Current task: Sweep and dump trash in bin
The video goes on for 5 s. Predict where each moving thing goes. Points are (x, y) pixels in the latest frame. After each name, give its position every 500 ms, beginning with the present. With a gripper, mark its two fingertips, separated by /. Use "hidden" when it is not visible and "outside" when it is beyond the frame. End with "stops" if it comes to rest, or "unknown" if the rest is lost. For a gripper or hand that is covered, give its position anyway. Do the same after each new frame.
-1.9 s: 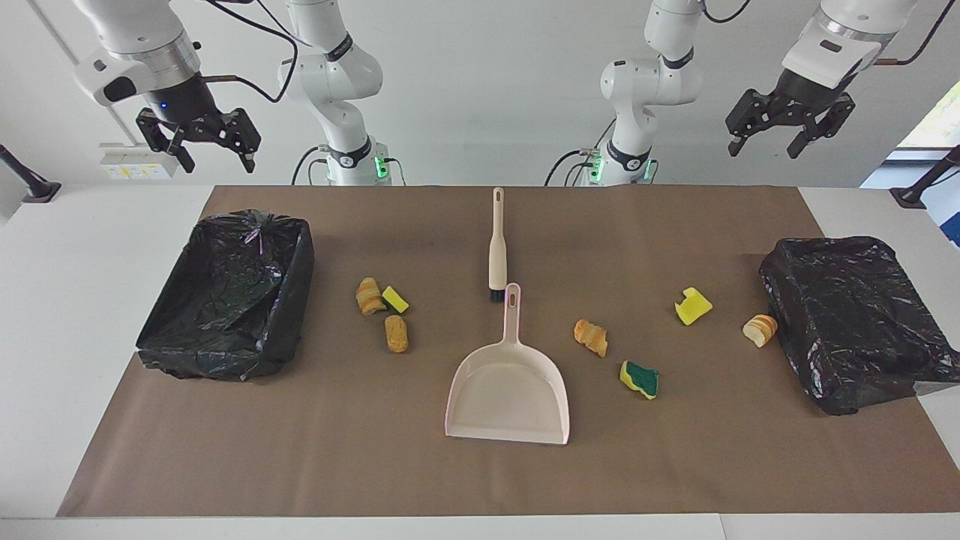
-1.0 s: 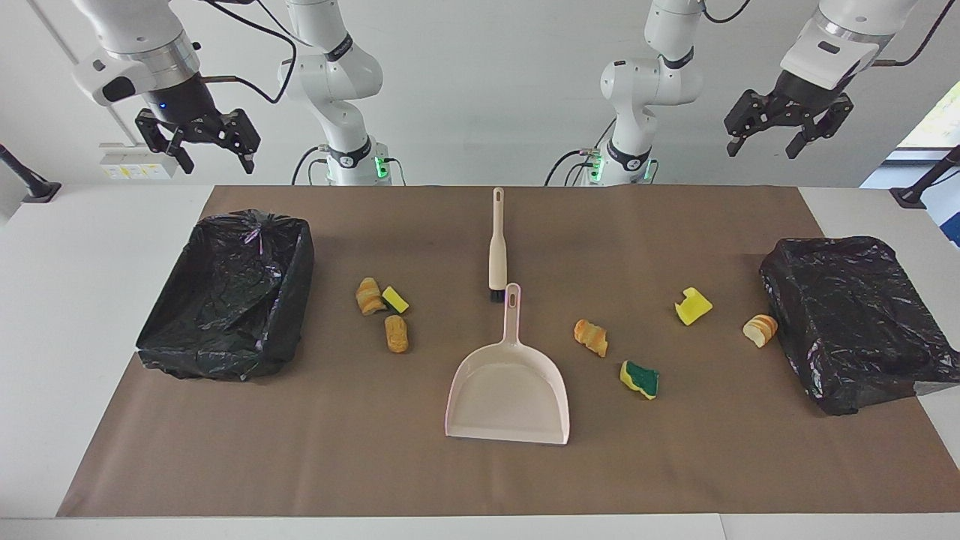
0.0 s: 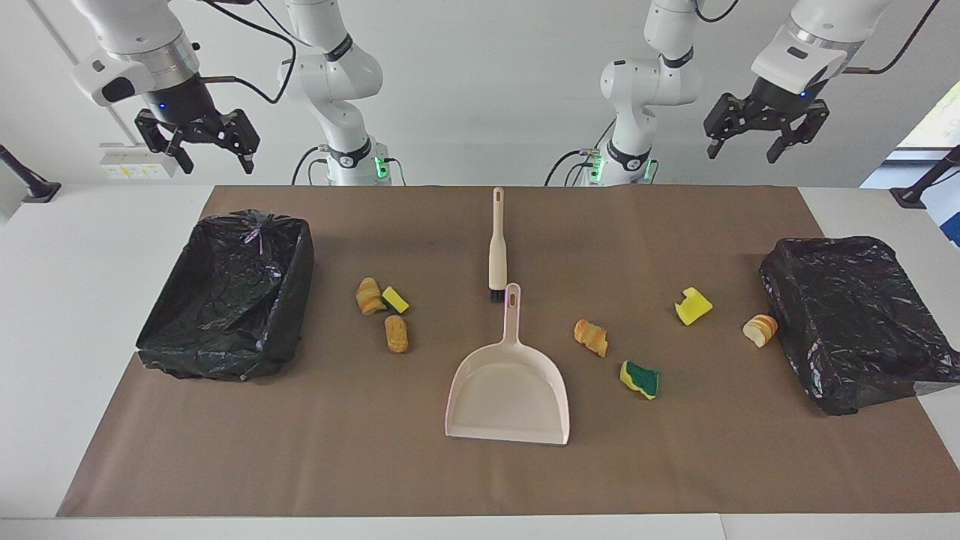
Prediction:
beige hand brush: (497, 249) (497, 249) (497, 249) (497, 249) (497, 249) (500, 250) (564, 278) (618, 304) (641, 309) (655, 352) (661, 398)
croissant piece: (591, 336) (591, 336) (591, 336) (591, 336) (591, 336) (591, 336) (598, 340) (635, 365) (640, 371) stops
green and yellow sponge: (639, 380) (639, 380) (639, 380) (639, 380) (639, 380) (639, 380) (642, 382) (656, 395) stops
robot's left gripper: (714, 155)/(770, 158) (615, 177)/(664, 182) (539, 197)/(580, 201) (483, 218)/(520, 222) (484, 222)/(508, 225) (503, 219)/(513, 219) (551, 244)/(561, 243) (604, 266)/(615, 265) (625, 269)/(636, 267) (624, 311)/(634, 309) (621, 368)/(629, 363)
robot's right gripper: (194, 171)/(250, 171) (194, 171)/(249, 171) (199, 171)/(254, 171) (251, 216)/(303, 219) (367, 297)/(413, 308) (460, 324)/(503, 332) (489, 313)/(532, 319) (490, 315)/(532, 321) (498, 310)/(527, 313) (505, 310)/(520, 312) (482, 292)/(497, 289)

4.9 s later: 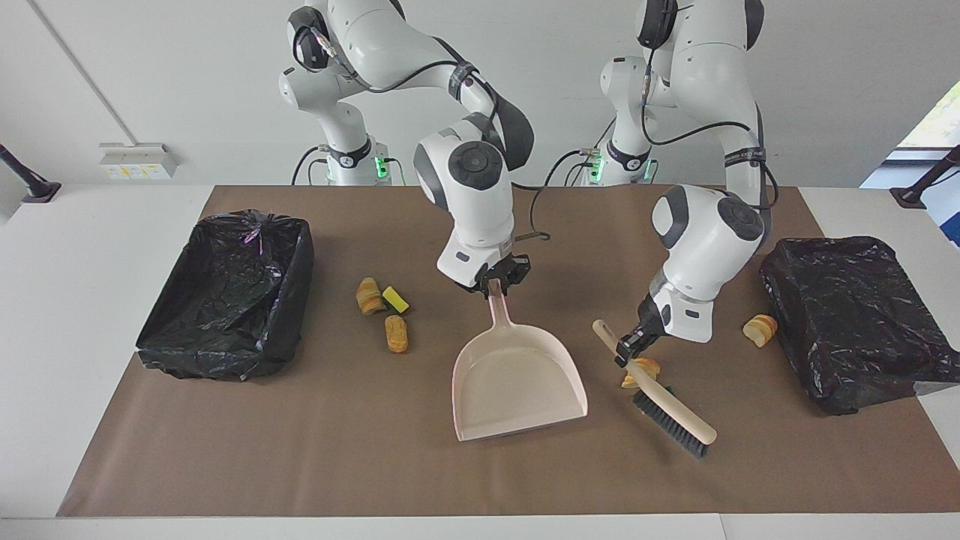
pink dustpan: (516, 376) (500, 337) (494, 310) (506, 298) (516, 295) stops
beige hand brush: (663, 399) (652, 393) (645, 359) (643, 313) (663, 294) (744, 298) (741, 294) (741, 285) (754, 284) (761, 290) (729, 289)
croissant piece: (641, 372) (643, 370) (644, 341) (646, 298) (642, 285) stops
green and yellow sponge: (658, 399) (661, 397) (660, 367) (659, 323) (677, 306) hidden (754, 322) (721, 317) (691, 312) stops
yellow sponge chunk: hidden (693, 306) (693, 306) (693, 306) (700, 306) (747, 300) (755, 300) (758, 300) (754, 299) (751, 297) (738, 297)
robot's left gripper: (620, 361)/(628, 356) (611, 365)/(619, 360) (612, 307)/(620, 303) (620, 265)/(630, 262) (674, 265)/(685, 263) (738, 262)/(751, 262) (728, 251)/(741, 252) (720, 231)/(733, 231) (755, 255)/(768, 254) (743, 253)/(755, 251) (715, 252)/(727, 251)
robot's right gripper: (493, 298)/(508, 296) (433, 273)/(445, 265) (425, 274)/(431, 262) (449, 274)/(454, 263) stops

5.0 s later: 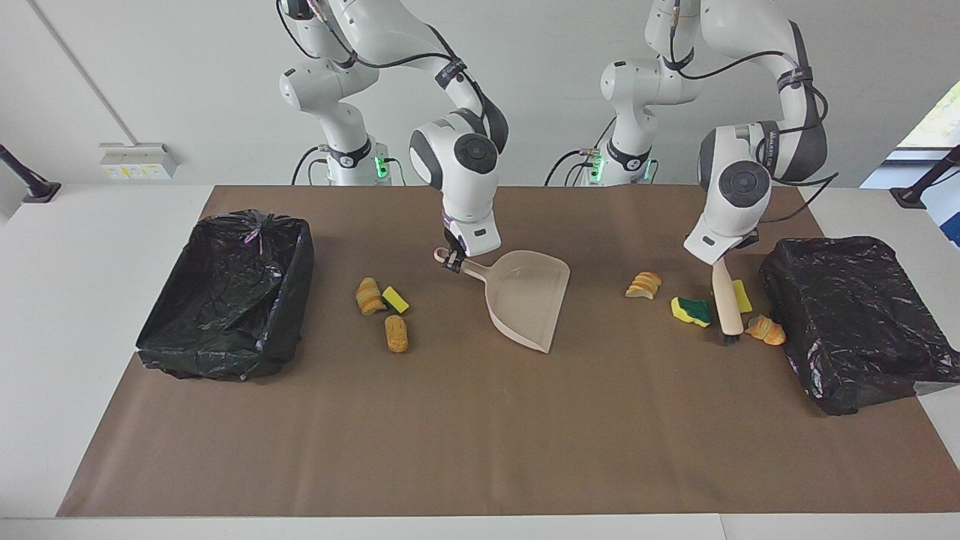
beige hand brush: (726, 289) (678, 273) (731, 284) (766, 295) (739, 295) (672, 283) (672, 264) (666, 272) (607, 276) (557, 268) (557, 268)
croissant piece: (643, 285) (642, 283) (642, 283) (642, 283) (642, 283) (620, 280) (606, 280) (603, 280) (569, 269) (528, 261) (527, 260)
green and yellow sponge: (691, 312) (650, 309) (650, 309) (650, 309) (650, 309) (626, 309) (611, 309) (607, 309) (556, 299) (510, 283) (510, 282)
yellow sponge chunk: (737, 297) (675, 289) (677, 291) (678, 291) (678, 291) (641, 283) (629, 281) (626, 280) (582, 277) (536, 268) (529, 265)
croissant piece: (765, 330) (765, 330) (765, 330) (764, 330) (742, 325) (679, 314) (652, 310) (645, 309) (591, 306) (533, 300) (533, 301)
robot's left gripper: (708, 253)/(719, 251) (664, 233)/(676, 232) (706, 237)/(718, 234) (760, 263)/(773, 260) (740, 259)/(752, 257) (647, 246)/(658, 244) (644, 225)/(655, 223) (657, 237)/(667, 234) (592, 251)/(602, 250) (541, 237)/(551, 237) (548, 237)/(559, 237)

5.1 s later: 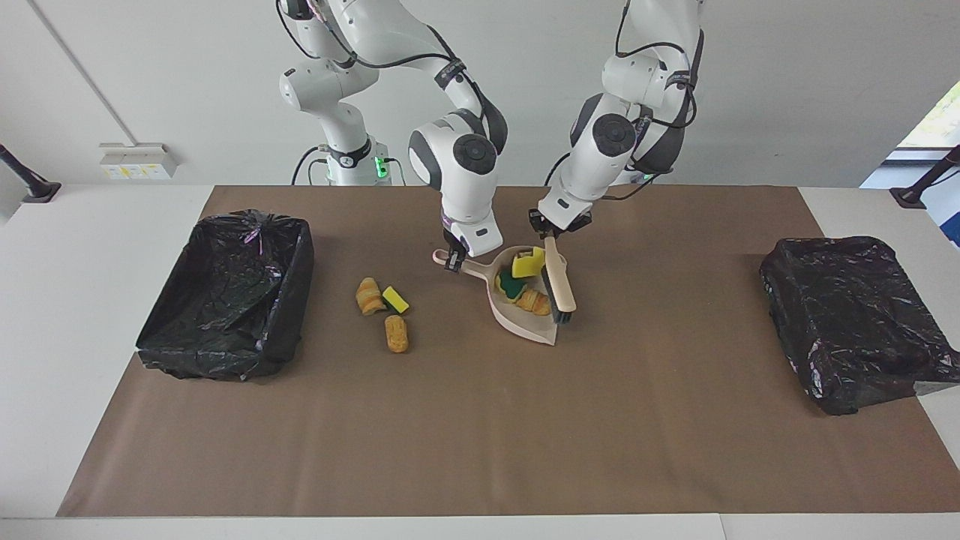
pink dustpan: (521, 291) (493, 292) (408, 279) (254, 243) (173, 236) (151, 240) (147, 243) (144, 242) (122, 217) (172, 220) (308, 270)
beige hand brush: (557, 268) (607, 250) (599, 228) (555, 207) (541, 203) (534, 206) stops
croissant piece: (526, 260) (507, 259) (429, 243) (287, 205) (213, 204) (208, 222) (202, 225) (220, 234) (231, 245) stops
green and yellow sponge: (510, 282) (481, 282) (397, 267) (248, 231) (168, 222) (158, 229) (186, 250) (201, 265) (197, 279) stops
yellow sponge chunk: (528, 264) (506, 271) (426, 256) (275, 219) (201, 215) (196, 232) (218, 251) (226, 258) (220, 262) stops
croissant piece: (533, 301) (502, 304) (415, 294) (263, 256) (183, 249) (175, 258) (235, 273) (242, 277) stops
robot's left gripper: (551, 236)/(561, 236) (586, 217)/(596, 216) (579, 195)/(589, 193) (535, 186)/(545, 184) (525, 180)/(534, 179) (521, 180)/(530, 179) (514, 183)/(543, 183) (550, 203)/(591, 202) (628, 180)/(677, 183) (674, 165)/(728, 169) (683, 170)/(738, 176)
robot's right gripper: (455, 271)/(459, 260) (429, 265)/(435, 253) (332, 238)/(342, 227) (173, 200)/(186, 188) (84, 180)/(99, 170) (63, 189)/(77, 178) (57, 194)/(70, 183) (45, 191)/(57, 179) (20, 154)/(34, 142) (131, 159)/(149, 151) (274, 189)/(292, 185)

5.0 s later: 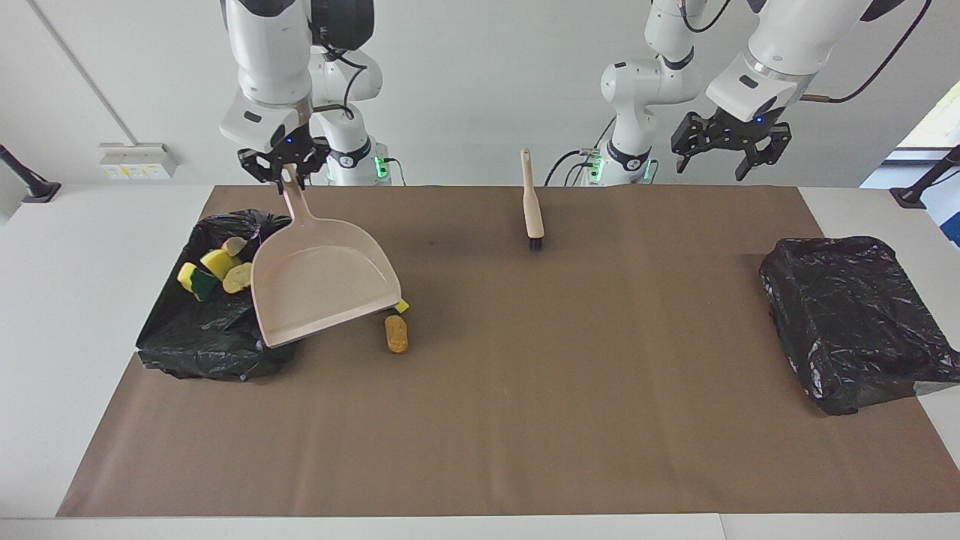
pink dustpan: (321, 274) (428, 316) (519, 337) (554, 344) stops
beige hand brush: (533, 206) (533, 206) hidden hidden hidden hidden (533, 206) (533, 206) (533, 206) (531, 204) (495, 192)
robot's left gripper: (684, 170)/(739, 176) (702, 173)/(757, 177) (707, 173)/(762, 177) (717, 175)/(771, 178) (722, 175)/(777, 178) (721, 175)/(776, 177) (685, 212)/(739, 216) (565, 267)/(610, 272) (541, 286)/(582, 291) (538, 289)/(579, 294) (537, 290)/(571, 294)
robot's right gripper: (286, 192)/(304, 188) (412, 241)/(428, 240) (507, 263)/(522, 262) (535, 273)/(549, 271) (532, 277)/(562, 274) (517, 207)/(559, 204) (511, 166)/(547, 162) (506, 170)/(540, 167) (514, 174)/(537, 171) (521, 172)/(530, 171) (486, 153)/(496, 153)

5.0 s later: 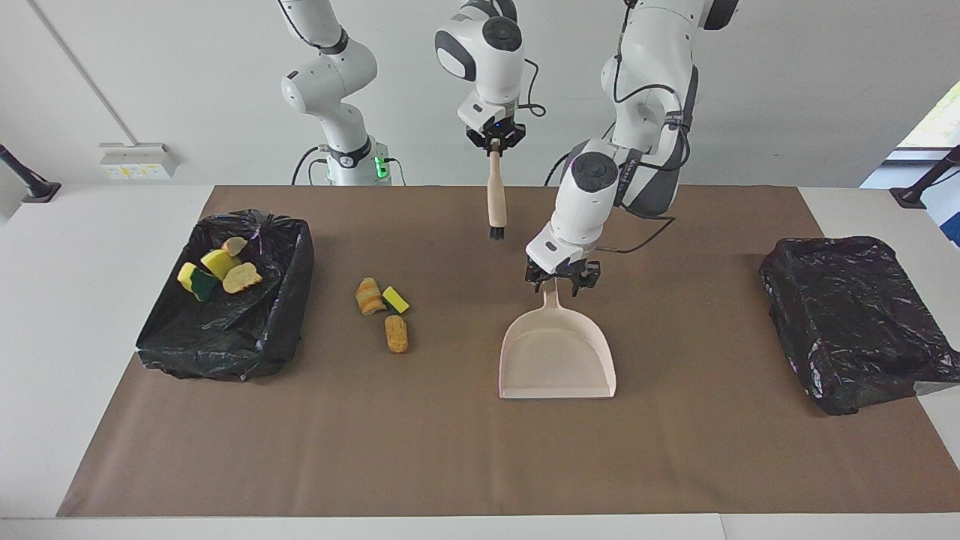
pink dustpan: (557, 349) (556, 349) (550, 351) (549, 340) (544, 311) (530, 277) (529, 276) (528, 274) (528, 275) (528, 280) (535, 289)
beige hand brush: (497, 192) (458, 188) (341, 278) (368, 291) (409, 289) (432, 280) (441, 272) (483, 251) (482, 251) (448, 272) (396, 330)
small croissant: (369, 295) (369, 295) (369, 295) (377, 294) (420, 292) (466, 282) (468, 281) (513, 269) (527, 271) (525, 277) (533, 287)
small yellow sponge strip: (394, 300) (394, 300) (394, 300) (398, 301) (438, 298) (483, 276) (486, 275) (534, 262) (545, 273) (545, 281) (554, 289)
oblong bread roll: (396, 333) (396, 333) (396, 333) (396, 333) (423, 338) (438, 341) stops
robot's left gripper: (537, 290)/(572, 294) (538, 290)/(570, 293) (545, 294)/(559, 295) (568, 284)/(581, 289) (585, 265)/(593, 275) (574, 244)/(581, 254) (572, 242)/(580, 251) (571, 241)/(578, 250) (570, 247)/(578, 256) (578, 254)/(586, 263) (579, 255)/(587, 265)
robot's right gripper: (490, 154)/(500, 154) (404, 176)/(415, 178) (341, 232)/(352, 233) (362, 245)/(372, 245) (417, 242)/(428, 240) (422, 236)/(432, 233) (419, 230)/(429, 227) (467, 207)/(476, 203) (418, 225)/(428, 222) (360, 282)/(371, 279) (434, 260)/(444, 256)

